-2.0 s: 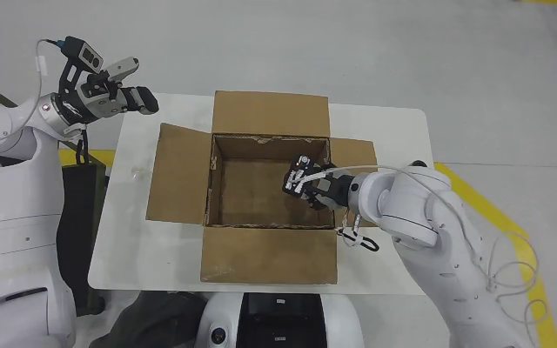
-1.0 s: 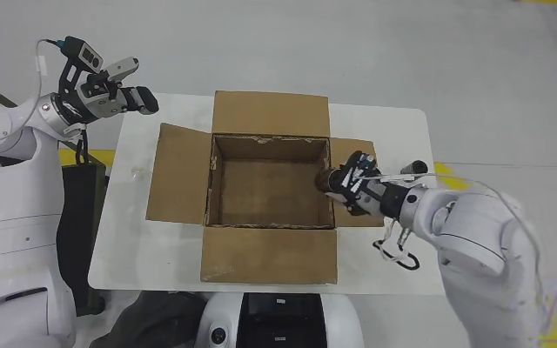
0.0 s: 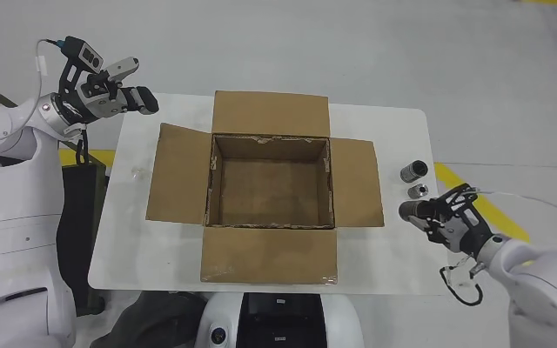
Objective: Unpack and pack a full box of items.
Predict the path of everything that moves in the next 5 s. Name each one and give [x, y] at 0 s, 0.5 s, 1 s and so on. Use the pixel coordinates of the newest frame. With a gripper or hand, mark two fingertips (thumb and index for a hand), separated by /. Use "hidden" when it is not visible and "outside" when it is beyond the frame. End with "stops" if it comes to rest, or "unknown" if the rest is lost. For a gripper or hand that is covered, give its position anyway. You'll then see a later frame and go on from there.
robot's right gripper: [410, 216]/[425, 206] [411, 216]/[425, 209] [406, 215]/[420, 209] [405, 214]/[419, 208] [395, 220]/[429, 207] [402, 227]/[446, 206] [402, 227]/[444, 207] [399, 223]/[438, 205] [391, 223]/[427, 206] [398, 217]/[412, 210] [398, 215]/[413, 207]

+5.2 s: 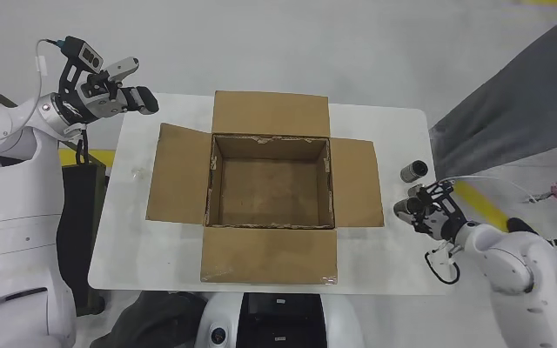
wide dark metal sleeve: [408, 208] [411, 195] [378, 179] [315, 164] [271, 177] [248, 175] [247, 174] [245, 175] [243, 176] [242, 177] [247, 182]
phone with lanyard: [553, 192] [532, 150] [510, 120] [510, 120] [520, 121] [507, 81] [466, 72] [451, 62] [452, 51] stops
human hand on the right: [552, 187]/[553, 196] [531, 148]/[528, 156] [507, 119]/[502, 128] [507, 120]/[501, 130] [517, 117]/[510, 130] [504, 79]/[500, 94] [463, 70]/[458, 85] [448, 60]/[443, 75] [448, 50]/[445, 64] stops
robot's right gripper: [399, 213]/[414, 204] [407, 203]/[426, 191] [369, 182]/[387, 164] [305, 177]/[317, 157] [266, 192]/[275, 173] [244, 190]/[253, 172] [241, 187]/[250, 169] [242, 185]/[251, 169] [238, 189]/[247, 172] [237, 191]/[247, 173] [228, 200]/[246, 162]

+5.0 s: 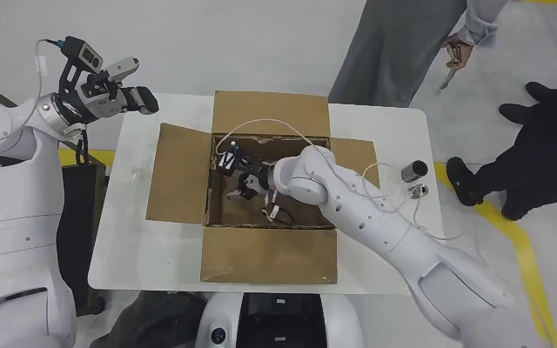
phone with lanyard: [455, 53] [455, 52] [456, 51] [456, 50] [440, 57] [440, 62] [440, 62] [440, 61] [441, 57] [441, 48] [435, 50]
human hand on the right: [450, 50]/[447, 66] [451, 48]/[448, 64] [452, 47]/[449, 63] [453, 46]/[449, 61] [437, 55]/[433, 69] [435, 58]/[433, 74] [434, 58]/[433, 76] [435, 57]/[433, 75] [437, 54]/[437, 72] [438, 49]/[436, 62] [433, 50]/[431, 62]
robot's right gripper: [228, 200]/[246, 162] [241, 200]/[262, 155] [296, 188]/[332, 146] [342, 189]/[385, 160] [344, 190]/[387, 162] [345, 190]/[388, 162] [391, 188]/[436, 177] [408, 190]/[449, 186] [405, 189]/[444, 187] [401, 189]/[432, 187] [409, 187]/[420, 187]

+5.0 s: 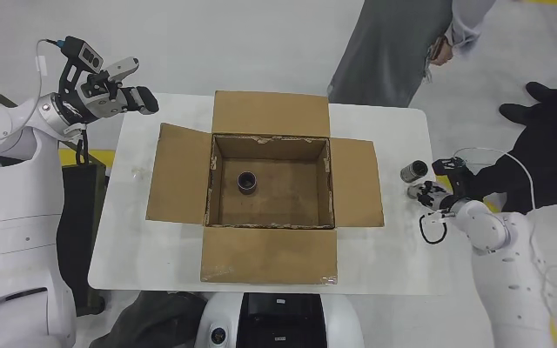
small silver bushing: [417, 191] [425, 193] [419, 182] [360, 176] [334, 171] [321, 170] [291, 170] [273, 174] [270, 179] [271, 183] hidden
phone with lanyard: [435, 50] [432, 55] [434, 64] [439, 67] [436, 66] [440, 64] [438, 62] [440, 61] [451, 62] [451, 54] [490, 61]
human hand on the right: [433, 50]/[431, 62] [429, 54]/[426, 67] [432, 64]/[428, 77] [436, 65]/[434, 81] [433, 64]/[430, 81] [437, 61]/[435, 79] [434, 60]/[433, 78] [436, 57]/[438, 78] [447, 61]/[446, 81] [433, 60]/[444, 69] [466, 61]/[478, 64]
robot's right gripper: [409, 187]/[420, 187] [418, 189]/[428, 187] [407, 181]/[419, 175] [346, 182]/[355, 171] [322, 172]/[331, 162] [321, 173]/[330, 162] [279, 175]/[285, 164] [266, 177]/[272, 167] [263, 183]/[269, 173] [256, 194]/[274, 163] [253, 199]/[273, 157]

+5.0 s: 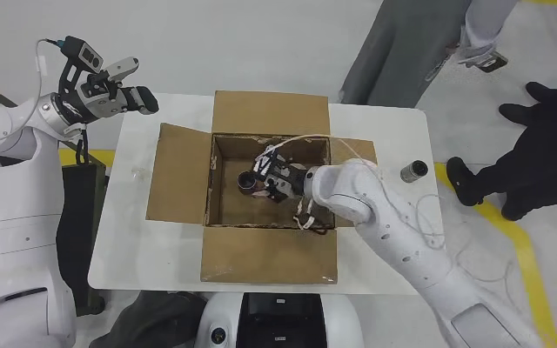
tall grey metal cylinder: [414, 171] [414, 171] hidden hidden hidden hidden [414, 171] [414, 171] [414, 171] [416, 170] [423, 160]
phone with lanyard: [490, 61] [448, 50] [452, 59] [455, 69] [474, 79] [484, 66] [464, 37] [463, 26] [465, 23] [447, 25] [444, 31]
human hand on the right: [466, 61]/[478, 64] [444, 54]/[445, 64] [448, 62]/[447, 74] [451, 69]/[449, 84] [470, 77]/[465, 95] [480, 65]/[475, 81] [460, 39]/[455, 52] [460, 29]/[456, 42] [455, 23]/[451, 36] [430, 18]/[431, 32] [434, 29]/[436, 43]
robot's right gripper: [253, 199]/[273, 157] [283, 189]/[309, 149] [328, 172]/[365, 139] [345, 174]/[386, 142] [345, 174]/[386, 142] [386, 160]/[430, 147] [398, 166]/[438, 162] [399, 166]/[438, 165] [398, 167]/[429, 167] [407, 166]/[422, 165] [416, 158]/[431, 156]

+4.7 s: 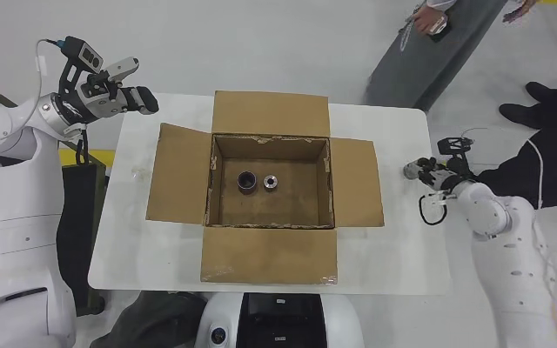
tall grey metal cylinder: [417, 169] [427, 155] [403, 140] [360, 145] [339, 153] [317, 161] [295, 169] [296, 170] [294, 172] stops
phone with lanyard: [434, 26] [451, 35] [471, 27] [431, 28] [461, 34] [458, 32] [454, 30] stops
human hand on the right: [414, 16]/[420, 31] [447, 37]/[446, 51] [443, 27]/[443, 41] [407, 22]/[417, 32] [438, 35]/[446, 44] [437, 36]/[444, 44] [436, 37]/[442, 44] [431, 36]/[438, 42] [434, 37]/[441, 43] stops
robot's right gripper: [409, 164]/[424, 163] [420, 150]/[437, 148] [394, 138]/[413, 129] [348, 148]/[366, 135] [324, 155]/[340, 141] [294, 168]/[308, 151] [284, 177]/[297, 163] [284, 177]/[297, 164] [283, 178]/[296, 166] [281, 183]/[297, 166] [268, 188]/[294, 159]

